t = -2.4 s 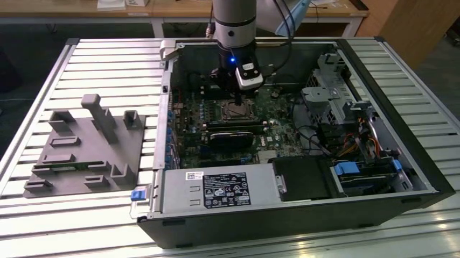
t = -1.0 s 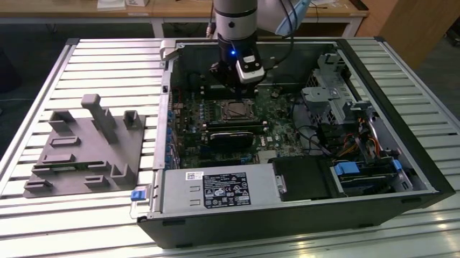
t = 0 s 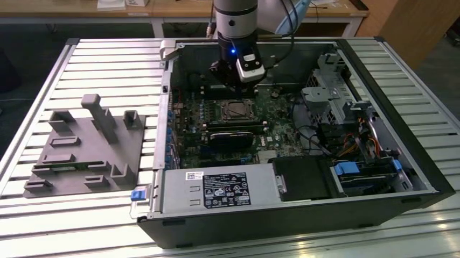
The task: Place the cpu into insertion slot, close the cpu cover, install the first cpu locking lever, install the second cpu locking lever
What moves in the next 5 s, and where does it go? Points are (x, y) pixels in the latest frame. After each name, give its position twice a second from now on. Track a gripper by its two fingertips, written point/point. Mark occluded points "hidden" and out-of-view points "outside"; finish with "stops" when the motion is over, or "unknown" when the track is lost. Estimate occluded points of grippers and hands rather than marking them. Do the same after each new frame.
gripper: (240, 102)/(240, 102) (240, 104)/(240, 104) (241, 107)/(241, 107) (242, 111)/(242, 111) (242, 115)/(242, 115) (240, 117)/(240, 117) (239, 118)/(239, 118) (238, 118)/(238, 118) (238, 119)/(238, 119) stops

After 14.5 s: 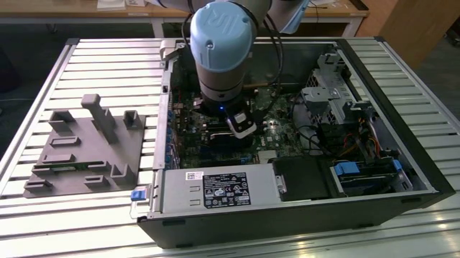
gripper: (224, 122)/(223, 122) (223, 122)/(223, 122) (222, 122)/(222, 122) (222, 121)/(222, 121) (223, 122)/(222, 122) (225, 124)/(224, 124) (228, 124)/(228, 124) (230, 121)/(230, 121) (233, 120)/(233, 120) (235, 119)/(235, 119) (236, 118)/(236, 118)

